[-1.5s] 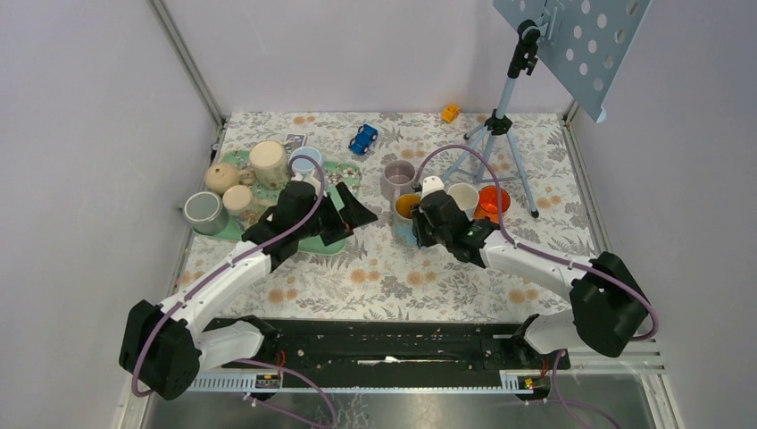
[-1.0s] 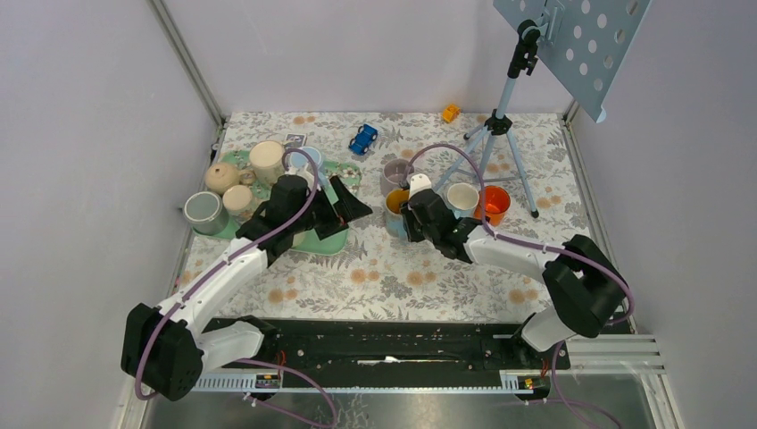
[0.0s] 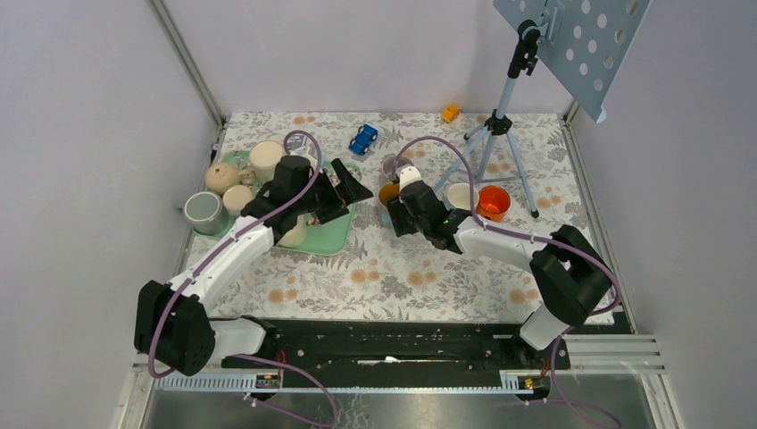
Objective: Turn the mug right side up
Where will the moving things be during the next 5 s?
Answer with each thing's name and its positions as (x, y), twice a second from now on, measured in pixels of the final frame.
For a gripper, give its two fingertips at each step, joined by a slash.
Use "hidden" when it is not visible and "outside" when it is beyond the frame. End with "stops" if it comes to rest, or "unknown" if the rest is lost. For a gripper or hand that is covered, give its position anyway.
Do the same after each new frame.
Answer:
cream ribbed mug: (291, 229) (291, 229) (291, 229) (291, 228) (290, 225) (298, 221) (304, 216) (303, 212) (306, 215) stops
robot's left gripper: (349, 209)/(371, 194) (329, 200)/(356, 184) (284, 211)/(316, 194) (268, 235)/(298, 217) (270, 243)/(295, 222) (294, 226)/(317, 209) (308, 204)/(336, 191) (281, 206)/(308, 191) (282, 219)/(308, 202) (291, 225)/(317, 208) (308, 230)/(336, 217)
robot's right gripper: (395, 221)/(414, 211) (392, 211)/(424, 199) (389, 213)/(420, 201) (385, 218)/(415, 206) (385, 223)/(414, 210) (386, 226)/(414, 213) stops

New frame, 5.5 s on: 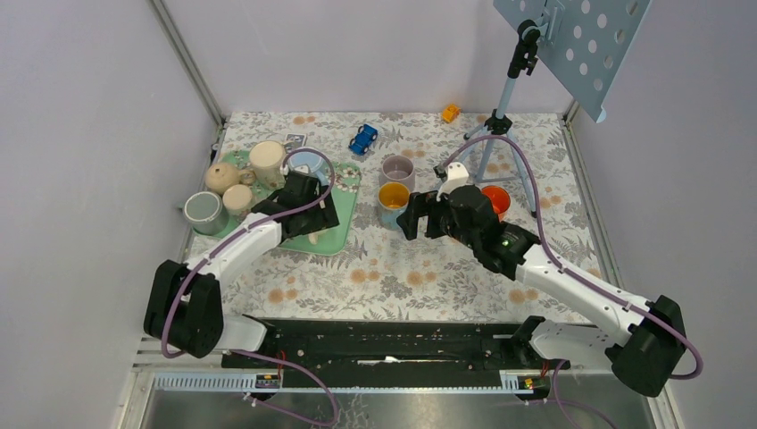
cream ribbed mug: (312, 217) (314, 216) (316, 214) (318, 213) (322, 213) (334, 211) (342, 204) (345, 197) (348, 193) (350, 188) (346, 182)
robot's left gripper: (307, 229)/(335, 221) (308, 229)/(326, 225) (311, 228)/(322, 226) (316, 224)/(321, 223) (317, 225)/(321, 224) (327, 220)/(332, 217) (338, 215)/(341, 212) (338, 206)/(340, 202) stops
robot's right gripper: (398, 219)/(429, 211) (398, 216)/(428, 210) (398, 214)/(427, 208) (397, 217)/(425, 211) (389, 227)/(416, 221) (381, 229)/(406, 225) (363, 231)/(385, 233) (346, 222)/(363, 231) (342, 211)/(352, 224) (341, 206)/(346, 218) (344, 202)/(345, 206)

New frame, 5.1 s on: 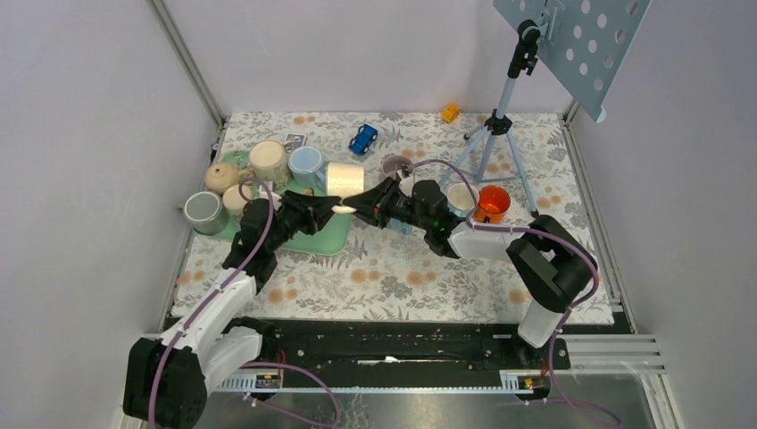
cream ribbed mug: (345, 181) (345, 185) (352, 193) (368, 199) (386, 201) (405, 204) (417, 224) (425, 253) (425, 249) (426, 243) (429, 237)
robot's left gripper: (340, 202)/(340, 198) (344, 212)/(344, 204) (344, 219)/(346, 205) (341, 215)/(347, 193) (337, 210)/(347, 190) stops
robot's right gripper: (344, 201)/(345, 206) (347, 205)/(349, 208) (353, 208)/(356, 211) (362, 216)/(366, 218) (369, 215)/(374, 217) (403, 217)/(408, 218) (433, 239)/(439, 239) (436, 255)/(442, 255) (435, 251)/(441, 251) (434, 247)/(440, 247) (441, 244)/(447, 243)

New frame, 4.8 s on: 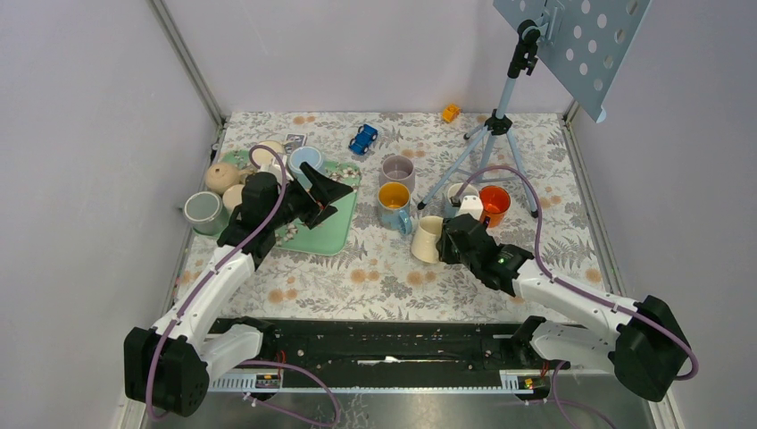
robot's left gripper: (336, 207)/(351, 188) (336, 207)/(351, 188) (336, 209)/(351, 190) (334, 216)/(350, 197) (330, 221)/(349, 203) (290, 221)/(314, 198) (288, 204)/(316, 183) (305, 191)/(332, 177) (312, 182)/(329, 174) (312, 182)/(322, 177) (315, 182)/(320, 179)
robot's right gripper: (439, 245)/(445, 244) (437, 245)/(443, 244) (434, 249)/(440, 248) (421, 244)/(438, 242) (417, 242)/(449, 238) (421, 230)/(455, 229) stops

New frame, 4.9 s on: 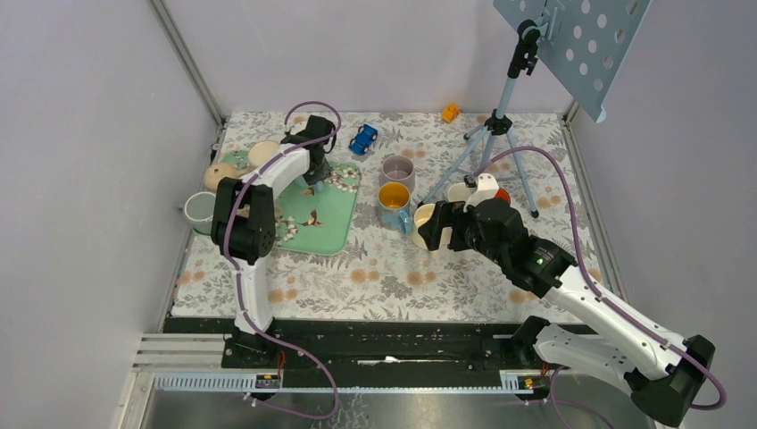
plain light blue mug: (309, 168) (320, 174) (333, 181) (344, 186) (347, 184) (343, 181) (337, 178) (330, 176) (321, 177) (317, 180) (321, 186)
robot's left gripper: (315, 182)/(319, 179) (322, 183)/(326, 180) (330, 180)/(334, 177) (331, 182)/(334, 177) (333, 186)/(334, 181) (332, 190)/(332, 185) (329, 189)/(328, 184) (324, 187)/(322, 182) (322, 192)/(320, 187) (327, 199)/(325, 195) (330, 208)/(330, 204)
robot's right gripper: (420, 228)/(451, 224) (416, 230)/(447, 226) (404, 229)/(432, 227) (377, 221)/(402, 223) (349, 208)/(370, 215) (339, 202)/(355, 213) (332, 194)/(344, 206) (324, 186)/(334, 196) (322, 186)/(329, 194) (325, 191)/(331, 196) (330, 199)/(335, 203)

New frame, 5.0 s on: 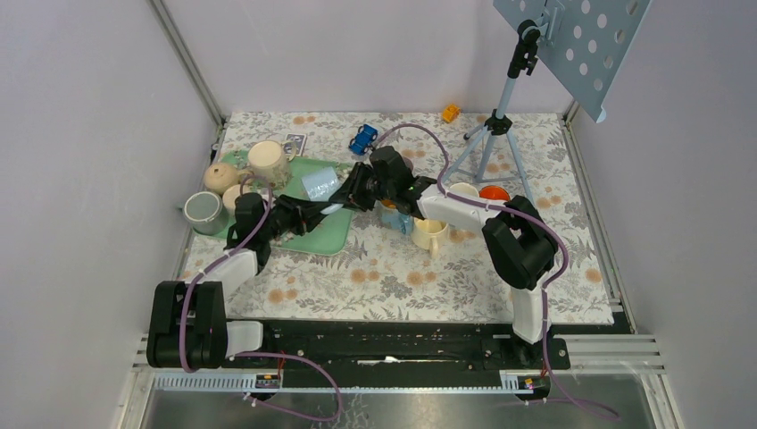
plain light blue mug: (322, 186) (326, 192) (330, 198) (335, 203) (345, 207) (350, 231) (367, 246) (381, 253) stops
robot's left gripper: (331, 209)/(330, 204) (333, 214)/(333, 209) (335, 221)/(336, 215) (335, 230)/(336, 224) (329, 230)/(333, 221) (323, 224)/(330, 211) (322, 220)/(330, 207) stops
robot's right gripper: (330, 200)/(336, 203) (333, 205)/(338, 209) (335, 207)/(340, 209) (340, 211)/(345, 213) (349, 215)/(355, 215) (358, 233)/(364, 232) (376, 246)/(382, 245) (390, 253)/(395, 251) (391, 254)/(396, 252) (392, 254)/(398, 251) (398, 260)/(408, 256)

